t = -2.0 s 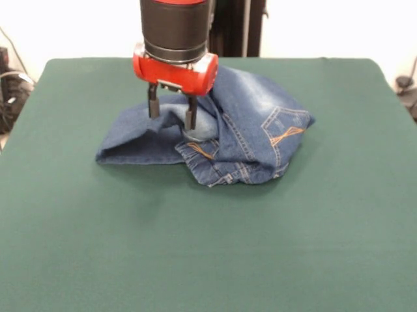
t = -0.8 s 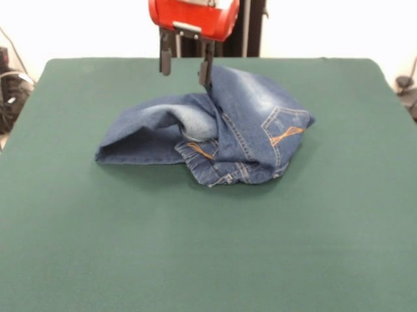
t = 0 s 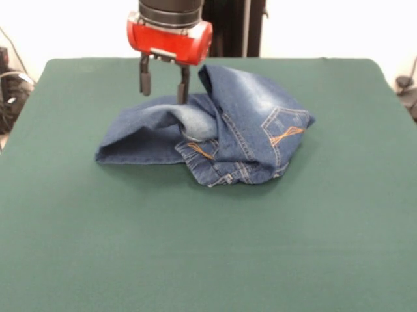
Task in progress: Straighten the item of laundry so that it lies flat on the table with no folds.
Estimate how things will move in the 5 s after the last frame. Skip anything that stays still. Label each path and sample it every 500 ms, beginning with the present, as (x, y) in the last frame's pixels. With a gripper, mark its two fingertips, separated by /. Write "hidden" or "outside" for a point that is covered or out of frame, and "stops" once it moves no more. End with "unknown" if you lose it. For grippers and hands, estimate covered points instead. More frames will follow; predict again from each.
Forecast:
gripper: (178, 103)/(151, 95) (169, 104)/(143, 97) (176, 103)/(150, 97) (176, 106)/(151, 100) (176, 106)/(151, 101) (178, 106)/(152, 100) (179, 106)/(153, 101) (185, 106)/(159, 101) (202, 105)/(176, 101) (219, 102)/(193, 98) (221, 95)/(194, 90)

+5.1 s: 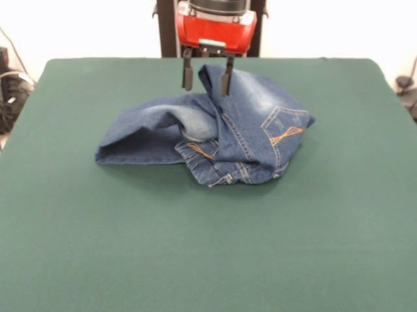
gripper: (221, 95)/(194, 90) (221, 92)/(194, 86) (220, 90)/(193, 84) (221, 93)/(193, 87) (233, 105)/(206, 100) (239, 119)/(214, 114) (239, 109)/(214, 104) (239, 104)/(213, 100) (247, 118)/(221, 114) (256, 126)/(231, 123) (256, 128)/(231, 125)

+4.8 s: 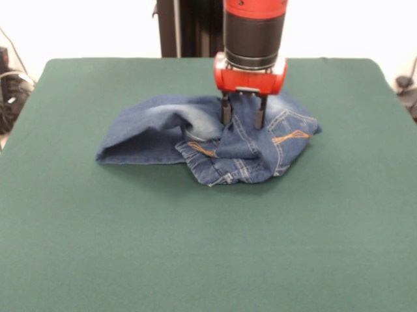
blue jeans: (217, 131) (217, 131) (217, 131) (217, 131) (217, 131) (217, 131) (217, 131) (217, 131) (217, 131) (214, 127) (210, 122)
gripper: (256, 128)/(232, 124) (256, 128)/(231, 125) (256, 128)/(231, 125) (256, 128)/(231, 125) (256, 128)/(231, 125) (243, 127)/(243, 127) (242, 127)/(242, 127) (242, 127)/(242, 127) (242, 124)/(242, 124) (239, 104)/(239, 104) (236, 91)/(236, 91)

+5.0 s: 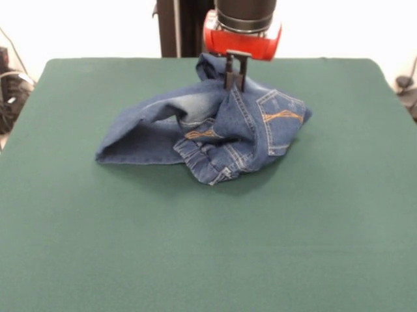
blue jeans: (210, 122) (209, 120) (212, 119) (236, 123) (266, 131) (273, 133) (279, 133) (290, 133) (302, 137) (303, 147) (299, 154)
gripper: (235, 91)/(235, 91) (234, 86)/(234, 86) (244, 84)/(244, 84) (288, 85)/(288, 85) (321, 88)/(321, 88) (325, 88)/(325, 88) (330, 86)/(330, 86) (351, 83)/(351, 83) (367, 85)/(367, 85) (363, 100)/(363, 100) (347, 112)/(347, 112)

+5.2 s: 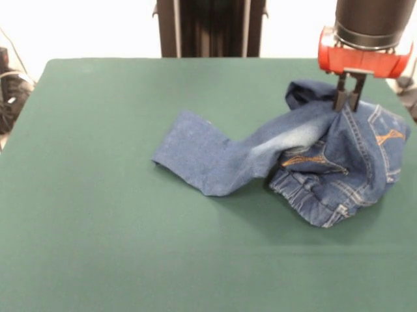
gripper: (347, 113)/(347, 113) (346, 113)/(346, 113) (346, 114)/(339, 113) (352, 116)/(322, 110) (344, 116)/(314, 110) (303, 139)/(274, 132) (254, 136)/(227, 127) (254, 113)/(223, 104) (238, 105)/(207, 95) (194, 112)/(165, 101) (188, 121)/(160, 110)

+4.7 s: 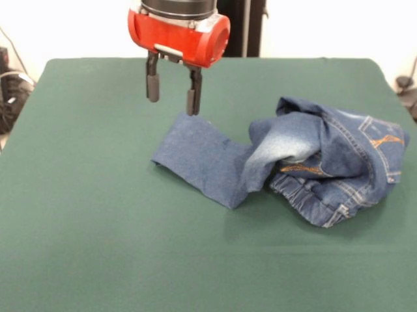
gripper: (188, 116)/(159, 105) (186, 133)/(159, 122) (187, 145)/(160, 134) (185, 153)/(157, 143) (192, 160)/(166, 151) (200, 163)/(175, 154) (196, 150)/(173, 142) (182, 127)/(157, 119) (197, 140)/(173, 132) (202, 152)/(178, 146) (186, 139)/(164, 134)

